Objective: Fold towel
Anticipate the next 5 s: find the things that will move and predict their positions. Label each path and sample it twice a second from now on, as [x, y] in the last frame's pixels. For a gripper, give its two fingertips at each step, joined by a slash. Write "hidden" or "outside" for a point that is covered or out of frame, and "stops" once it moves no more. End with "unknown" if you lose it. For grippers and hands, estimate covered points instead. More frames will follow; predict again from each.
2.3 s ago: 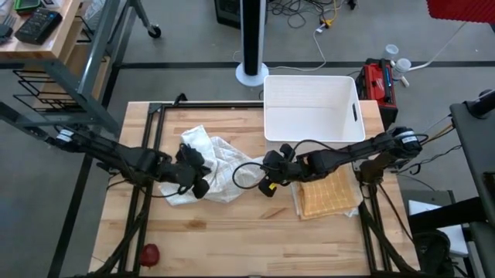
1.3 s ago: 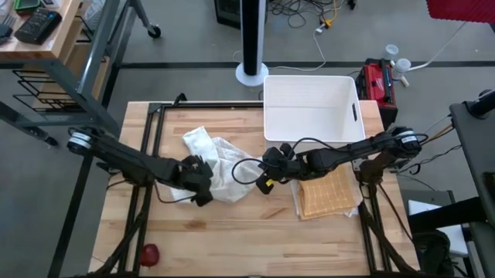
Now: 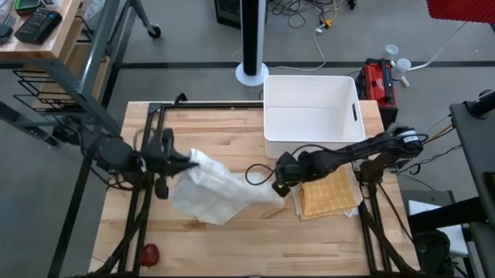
white plaid towel: [221, 190] [218, 181] [214, 172] [211, 165] [207, 161] [201, 150] [201, 154] [215, 159] [236, 162] [250, 181] [258, 193]
robot's left gripper: [201, 166]/[201, 166] [195, 151]/[195, 151] [195, 141]/[195, 141] [195, 140]/[195, 141] [194, 136]/[194, 136] [189, 125]/[189, 125] [190, 127]/[190, 127] [194, 137]/[194, 137] [195, 147]/[195, 148] [200, 170]/[202, 177] [204, 194]/[207, 200]
robot's right gripper: [284, 174]/[284, 174] [268, 195]/[268, 195] [254, 201]/[256, 200] [249, 195]/[257, 194] [240, 183]/[249, 182] [230, 163]/[237, 161] [229, 162]/[233, 159] [240, 167]/[240, 167] [269, 152]/[269, 152] [282, 161]/[282, 161] [300, 197]/[300, 197]

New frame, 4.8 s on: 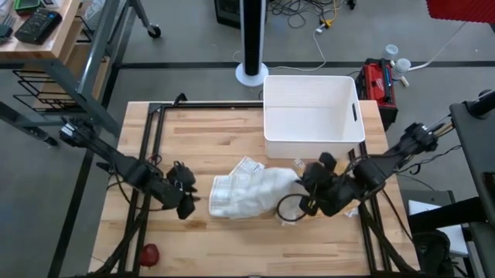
white plaid towel: [258, 192] [257, 194] [257, 195] [258, 195] [263, 192] [266, 185] [265, 179] [266, 184] [268, 188] [266, 191] [264, 194]
robot's left gripper: [197, 189]/[200, 196] [203, 192]/[207, 197] [207, 194]/[211, 198] [218, 197]/[221, 200] [211, 176]/[211, 176] [192, 165]/[192, 165] [195, 173]/[195, 175] [200, 166]/[201, 171] [204, 169]/[204, 169] [196, 163]/[196, 165] [203, 178]/[204, 181]
robot's right gripper: [295, 178]/[295, 178] [300, 200]/[300, 200] [299, 201]/[299, 201] [299, 199]/[299, 199] [302, 194]/[302, 194] [317, 166]/[317, 166] [316, 167]/[316, 167] [314, 171]/[314, 171] [309, 180]/[309, 180] [316, 159]/[316, 159] [307, 184]/[307, 184]

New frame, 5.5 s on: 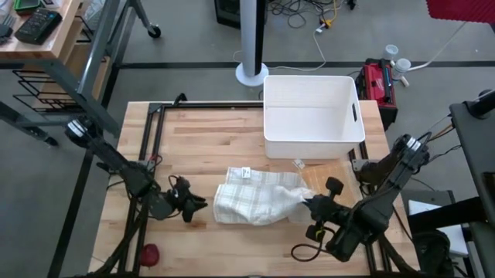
white plaid towel: [262, 197] [263, 197] [262, 196] [260, 189] [258, 183] [258, 177] [254, 164] [256, 184] [262, 208] [265, 225] [265, 231]
robot's left gripper: [205, 202]/[207, 206] [211, 194]/[215, 196] [220, 195]/[223, 198] [224, 193]/[224, 193] [188, 164]/[188, 164] [166, 149]/[166, 149] [165, 135]/[165, 135] [175, 153]/[175, 153] [200, 209]/[200, 209] [203, 244]/[202, 248] [204, 261]/[203, 266]
robot's right gripper: [303, 200]/[303, 200] [302, 201]/[302, 201] [301, 201]/[301, 201] [302, 201]/[302, 201] [320, 175]/[320, 175] [330, 167]/[330, 167] [330, 155]/[330, 155] [316, 199]/[316, 199] [318, 259]/[318, 259] [321, 276]/[321, 270] [320, 261]/[321, 252]

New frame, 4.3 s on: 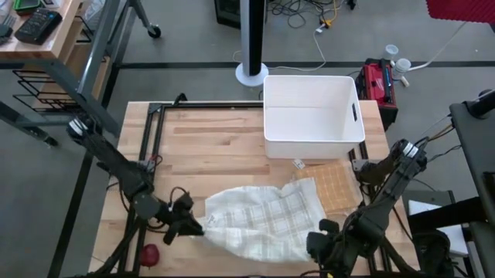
white plaid towel: [265, 221] [265, 231] stops
robot's left gripper: [205, 231]/[204, 233] [197, 274]/outside [206, 231]/[207, 234] [207, 224]/[210, 230] [210, 223]/[212, 229] [211, 225]/[213, 230] [213, 221]/[216, 226] [217, 215]/[219, 219] [219, 209]/[221, 215] [220, 207]/[221, 212] [220, 206]/[222, 210]
robot's right gripper: [316, 261]/[316, 260] outside/[326, 269] [309, 230]/[312, 223] [300, 205]/[301, 198] [301, 198]/[301, 193] [298, 196]/[298, 196] [298, 200]/[298, 200] [300, 199]/[302, 194] [300, 199]/[303, 190] [298, 201]/[300, 193] [297, 198]/[297, 198]

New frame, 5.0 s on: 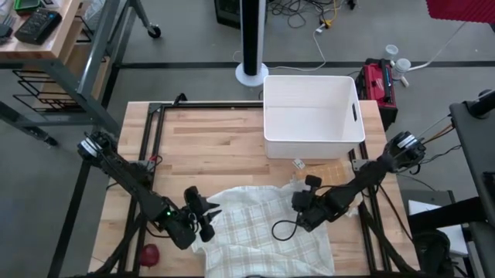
robot's left gripper: [220, 206]/[222, 210] [217, 204]/[220, 209] [200, 215]/[203, 222] [201, 214]/[203, 220] [203, 223]/[203, 223] [206, 197]/[206, 197] [209, 189]/[210, 191] [210, 199]/[211, 205] [218, 241]/[217, 249] [218, 268]/[216, 276] [223, 273]/outside
robot's right gripper: [297, 198]/[297, 198] [296, 193]/[296, 193] [305, 200]/[305, 200] [306, 201]/[306, 201] [314, 195]/[314, 195] [321, 185]/[321, 185] [320, 180]/[321, 179] [321, 180]/[324, 174] [322, 249]/[321, 241] [331, 270]/[329, 263] [329, 265]/[327, 260]

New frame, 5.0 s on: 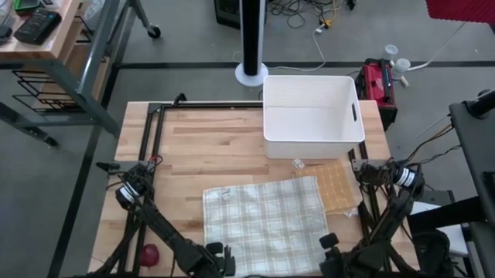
white plaid towel: [268, 230] [268, 222] [267, 212] [264, 202] [261, 194] [258, 186] [258, 185] [258, 184] [258, 184] [258, 184] [258, 188]
robot's left gripper: [223, 273]/outside [217, 263]/[217, 263] [213, 232]/[213, 232] [210, 200]/[210, 200] [207, 180]/[207, 181] [206, 166]/[206, 166] [206, 161]/[207, 165] [202, 184]/[203, 190] [204, 194]/[206, 198] [207, 191]/[210, 196] [201, 190]/[201, 190]
robot's right gripper: [329, 265]/[327, 260] [332, 258]/[332, 258] [333, 230]/[333, 230] [325, 201]/[325, 201] [315, 179]/[315, 179] [309, 165]/[309, 165] [308, 164]/[308, 160] [319, 180]/[321, 172] [311, 198]/[316, 191] [305, 202]/[310, 194] [308, 209]/[308, 209]

